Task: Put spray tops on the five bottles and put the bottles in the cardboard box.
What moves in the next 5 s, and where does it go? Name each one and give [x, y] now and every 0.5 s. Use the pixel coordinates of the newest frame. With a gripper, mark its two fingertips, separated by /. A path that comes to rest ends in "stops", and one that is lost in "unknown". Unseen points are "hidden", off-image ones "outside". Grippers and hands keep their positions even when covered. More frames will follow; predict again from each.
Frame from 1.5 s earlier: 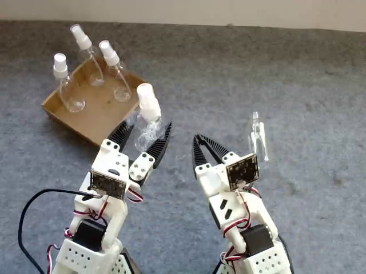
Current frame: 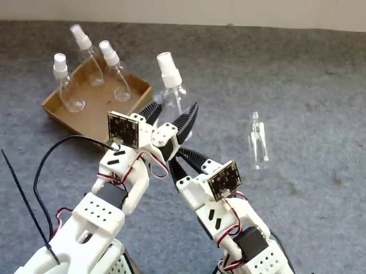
clear bottle with white spray top: [173, 97] [169, 111] [144, 114] [94, 102] [82, 82] [95, 83] [100, 88] [96, 85] stops
left gripper: [162, 101]/[198, 102] [159, 112]/[195, 114] [135, 115]/[173, 115] [79, 103]/[121, 96] [65, 83]/[107, 79] [81, 89]/[116, 84] [87, 91]/[120, 86] [83, 88]/[115, 84] [80, 86]/[112, 81] [80, 86]/[112, 81] [80, 90]/[113, 85]

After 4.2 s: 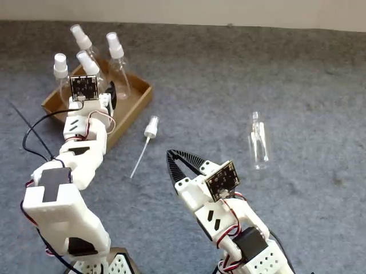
clear bottle with white spray top: [94, 81] [95, 82] [96, 84] [98, 87] stops
left gripper: [81, 85]/[112, 81] [80, 86]/[113, 82] [80, 93]/[114, 88] [80, 100]/[116, 96] [81, 114]/[117, 110] [85, 123]/[122, 122] [110, 133]/[147, 139] [143, 138]/[179, 152] [183, 144]/[213, 161] [201, 141]/[228, 155] [209, 136]/[235, 148]
right gripper: [167, 151]/[170, 150] [167, 151]/[170, 150] [169, 150]/[172, 149] [171, 149]/[174, 148] [173, 151]/[177, 150] [220, 133]/[224, 132] [288, 141]/[292, 142] [325, 188]/[328, 190] [318, 217]/[321, 220] [315, 230]/[318, 232] [315, 231]/[318, 233]

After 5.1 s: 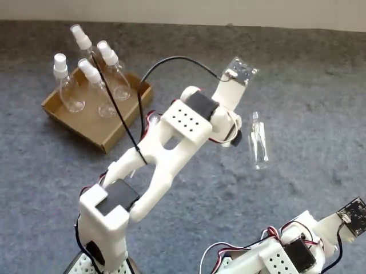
clear plastic bottle: [259, 142] [259, 142] [259, 142] [259, 142] [259, 142] [261, 143] [268, 144] [285, 143] [285, 143] [281, 143] [278, 143]
left gripper: [211, 135]/[236, 146] [214, 132]/[238, 139] [216, 135]/[239, 141] [201, 111]/[226, 114] [225, 118]/[251, 122] [242, 124]/[268, 129] [251, 131]/[277, 135] [250, 138]/[274, 140] [264, 135]/[290, 135] [269, 141]/[295, 142] [268, 142]/[293, 147]

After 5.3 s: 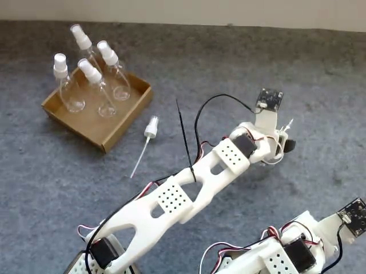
clear plastic bottle: [276, 143] [266, 140] [228, 127] [204, 94] [183, 108] [173, 133] [166, 158] [164, 169] [164, 169] [163, 160] [150, 154]
left gripper: [268, 142]/[292, 150] [257, 142]/[281, 149] [218, 128]/[241, 139] [192, 94]/[216, 104] [172, 114]/[196, 127] [162, 137]/[184, 151] [155, 158]/[175, 173] [152, 167]/[173, 184] [154, 165]/[174, 182] [156, 155]/[177, 169] [141, 150]/[167, 162]
right gripper: [315, 231]/[318, 233] [315, 231]/[318, 233] [315, 231]/[318, 233] [315, 231]/[318, 233] [315, 231]/[318, 233] [315, 231]/[318, 233] [315, 231]/[318, 233] [315, 231]/[318, 233] [315, 231]/[318, 233] [315, 231]/[318, 233] [298, 216]/[301, 218]

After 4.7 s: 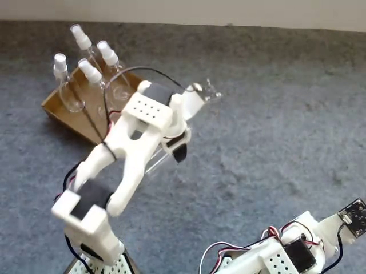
clear plastic bottle: [163, 154] [142, 154] [120, 153] [110, 154] [107, 155] [103, 156] [100, 157] [74, 150] [67, 148] [90, 150] [112, 153]
white spray top with tube: hidden hidden [146, 142] [146, 142] [146, 142] [146, 142] [146, 142] [147, 142] [148, 143] [165, 123] [181, 104]
left gripper: [157, 148]/[179, 163] [131, 150]/[159, 162] [105, 152]/[139, 161] [93, 153]/[130, 159] [90, 152]/[127, 157] [86, 153]/[123, 155] [81, 155]/[117, 155] [57, 152]/[92, 144] [50, 150]/[86, 140] [73, 147]/[110, 144] [97, 145]/[135, 148]
right gripper: [315, 231]/[318, 233] [287, 206]/[290, 207] [258, 181]/[262, 181] [244, 168]/[248, 168] [238, 163]/[242, 162] [214, 151]/[220, 150] [164, 128]/[173, 126] [148, 122]/[163, 121] [145, 125]/[158, 125] [161, 100]/[174, 100] [177, 75]/[189, 75]

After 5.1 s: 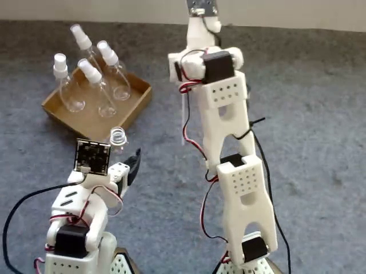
clear plastic bottle: [116, 153] [138, 159] [174, 168] [181, 174] [187, 180] [194, 186] [194, 186] [194, 185] [194, 185] [194, 184] [193, 180]
white spray top with tube: [185, 100] [216, 68] [274, 83] [269, 97] [263, 111] [257, 126] [243, 126] [233, 129] [229, 136] [226, 143] [215, 152]
left gripper: [101, 145]/[140, 148] [127, 147]/[164, 157] [168, 148]/[200, 168] [175, 155]/[206, 177] [182, 162]/[212, 185] [189, 169]/[218, 193] [189, 169]/[218, 193] [189, 169]/[218, 193] [190, 169]/[218, 193] [190, 169]/[218, 193] [189, 164]/[217, 187]
right gripper: [180, 70]/[192, 70] [213, 30]/[231, 29] [281, 35]/[309, 34] [275, 54]/[301, 54] [270, 73]/[293, 73] [264, 91]/[285, 93] [248, 92]/[270, 93] [238, 96]/[259, 96] [234, 104]/[255, 104] [231, 113]/[250, 113] [220, 125]/[237, 125]

